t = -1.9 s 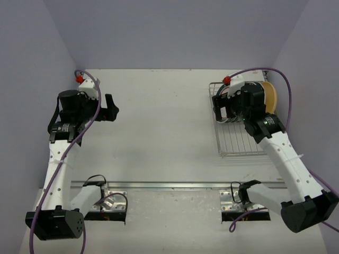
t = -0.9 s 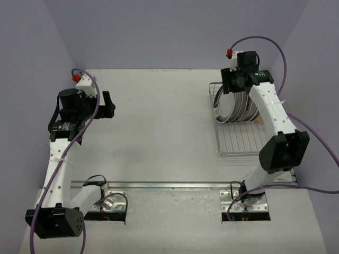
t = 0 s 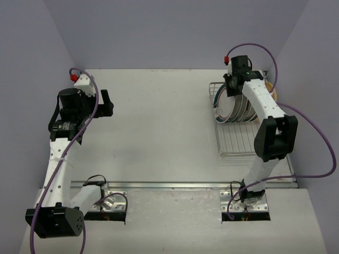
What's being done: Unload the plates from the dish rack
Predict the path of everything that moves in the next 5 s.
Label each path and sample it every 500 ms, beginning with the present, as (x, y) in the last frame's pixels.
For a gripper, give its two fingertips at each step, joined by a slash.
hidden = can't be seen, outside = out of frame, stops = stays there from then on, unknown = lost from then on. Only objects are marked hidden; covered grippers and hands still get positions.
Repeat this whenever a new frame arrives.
white plate with green and red rim: (225, 104) (225, 96) (222, 84) (195, 100) (175, 115) (161, 111) (144, 105) (134, 102) (133, 101) stops
robot's left gripper: (93, 104)/(113, 105) (93, 104)/(113, 105) (91, 104)/(111, 105) (120, 100)/(133, 107) (148, 109)/(155, 115) (156, 115)/(156, 115) (128, 103)/(128, 103) (124, 104)/(125, 104) (114, 101)/(121, 98) (91, 96)/(104, 94) (81, 90)/(97, 90)
robot's right gripper: (229, 95)/(233, 94) (234, 94)/(234, 94) (229, 75)/(230, 75) (210, 80)/(210, 80) (186, 102)/(187, 101) (179, 105)/(179, 105) (202, 92)/(216, 90) (224, 96)/(241, 97) (229, 94)/(248, 95) (237, 90)/(248, 89) (237, 95)/(240, 94)

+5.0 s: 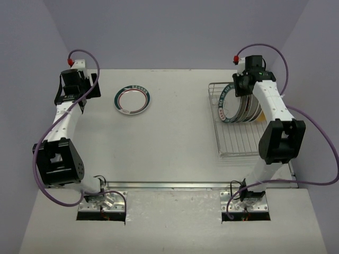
white plate with lettered green rim: (230, 103) (230, 99) (206, 100) (187, 106) (169, 107) (144, 99) (124, 94) (124, 98) (131, 99) stops
white plate with lettered green rim: (236, 103) (234, 104) (233, 105) (233, 105) (233, 105) (233, 105) (233, 105) (233, 105) (232, 105) (225, 89) (215, 91)
white plate with green and red rim: (242, 102) (242, 104) (241, 104) (241, 104) (241, 104) (241, 104) (241, 104) (242, 104) (243, 104) (237, 108) (234, 110)
white plate with green and red rim: (251, 102) (249, 103) (248, 103) (248, 103) (248, 103) (248, 103) (248, 103) (248, 103) (248, 103) (241, 106) (238, 107)
yellow plate: (263, 101) (259, 102) (258, 102) (257, 102) (257, 102) (257, 102) (257, 102) (257, 102) (257, 102) (252, 104) (249, 105)
wire dish rack: (242, 120) (241, 120) (240, 120) (240, 121) (240, 121) (240, 121) (240, 121) (240, 121) (240, 121) (236, 124) (234, 125)
robot's left gripper: (81, 90)/(97, 90) (89, 87)/(105, 87) (123, 84)/(135, 89) (153, 97)/(159, 105) (162, 105)/(163, 106) (131, 90)/(131, 90) (112, 97)/(112, 97) (111, 101)/(112, 100) (100, 104)/(111, 99) (88, 76)/(106, 75) (104, 74)/(122, 77)
robot's right gripper: (237, 95)/(240, 94) (238, 88)/(238, 88) (230, 68)/(230, 68) (201, 96)/(201, 96) (193, 101)/(193, 100) (203, 93)/(216, 89) (238, 95)/(252, 94) (240, 99)/(247, 98) (240, 100)/(242, 99) (237, 87)/(239, 87) (235, 75)/(236, 75)

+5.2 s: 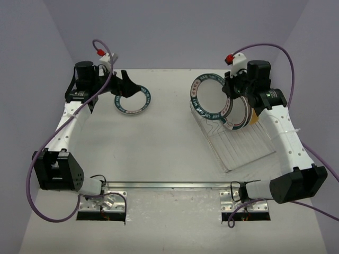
white plate with lettered green rim: (211, 97) (188, 114) (180, 122) (180, 123) (148, 101) (128, 96) (129, 98) (130, 98) (135, 97) (134, 98) (133, 98)
robot's left gripper: (129, 83)/(142, 89) (161, 100)/(168, 113) (166, 107)/(170, 115) (170, 116)/(171, 117) (130, 94)/(131, 94) (118, 97)/(119, 97) (111, 99)/(120, 95) (113, 99)/(128, 100) (115, 98)/(129, 99) (112, 88)/(127, 90) (112, 94)/(128, 96)
robot's right gripper: (223, 88)/(224, 88) (199, 103)/(200, 103) (191, 110)/(191, 109) (188, 109)/(189, 109) (189, 105)/(200, 97) (210, 95)/(226, 90) (212, 97)/(229, 92) (226, 99)/(243, 95) (232, 100)/(242, 97) (238, 99)/(242, 97) (238, 103)/(242, 101)

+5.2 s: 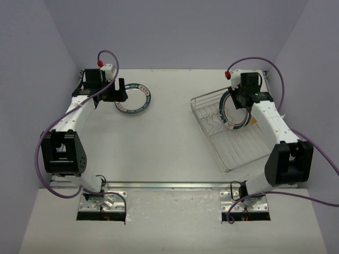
white plate with green and red rim: (234, 110) (234, 110) (234, 109) (232, 94) (208, 97) (186, 111) (158, 99) (136, 93) (129, 97) (131, 98) (132, 98)
robot's left gripper: (113, 95)/(128, 97) (115, 95)/(130, 97) (115, 95)/(130, 97) (117, 92)/(133, 95) (143, 86)/(151, 93) (165, 107)/(171, 114) (152, 101)/(152, 101) (122, 96)/(122, 96) (109, 102)/(123, 96) (98, 92)/(115, 91) (104, 90)/(122, 91)
robot's right gripper: (238, 103)/(242, 101) (241, 94)/(245, 92) (240, 100)/(242, 99) (245, 78)/(245, 78) (217, 88)/(217, 88) (196, 102)/(196, 102) (199, 99)/(210, 94) (231, 95)/(248, 93) (241, 97)/(257, 95) (242, 101)/(252, 99) (246, 98)/(247, 98)

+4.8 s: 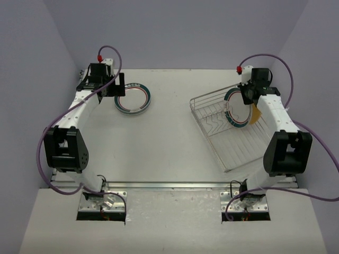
white plate with green and red rim: (238, 107) (240, 103) (242, 95) (224, 76) (194, 99) (182, 113) (163, 100) (131, 93) (126, 96) (131, 97) (132, 97)
robot's left gripper: (104, 91)/(123, 92) (104, 90)/(122, 91) (105, 90)/(123, 91) (121, 83)/(137, 87) (148, 92)/(156, 99) (163, 106)/(167, 111) (143, 98)/(143, 98) (121, 96)/(121, 96) (107, 101)/(119, 95) (95, 86)/(114, 87) (108, 90)/(126, 93)
robot's right gripper: (246, 99)/(246, 99) (249, 96)/(249, 96) (255, 87)/(255, 87) (238, 69)/(238, 69) (205, 95)/(205, 95) (195, 106)/(195, 106) (197, 102)/(211, 98) (219, 93)/(238, 92) (223, 93)/(243, 91) (238, 91)/(257, 86) (254, 93)/(274, 89)

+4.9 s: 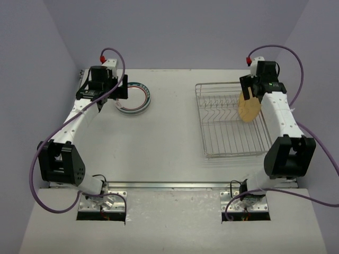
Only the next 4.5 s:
yellow plate: (249, 103) (249, 103) (248, 100) (251, 91) (227, 79) (192, 100) (166, 105) (136, 84) (130, 93) (131, 96)
robot's left gripper: (108, 89)/(126, 92) (110, 91)/(128, 94) (111, 92)/(129, 94) (111, 92)/(129, 94) (131, 90)/(145, 95) (150, 95)/(158, 104) (161, 107)/(161, 108) (124, 88)/(125, 88) (116, 97)/(121, 94) (97, 81)/(113, 81)
robot's right gripper: (250, 94)/(270, 89) (246, 99)/(259, 98) (251, 104)/(254, 104) (256, 93)/(259, 93) (249, 73)/(252, 72) (192, 109)/(193, 108) (184, 113)/(185, 111) (209, 97)/(225, 95) (215, 99)/(232, 97) (222, 99)/(241, 97)

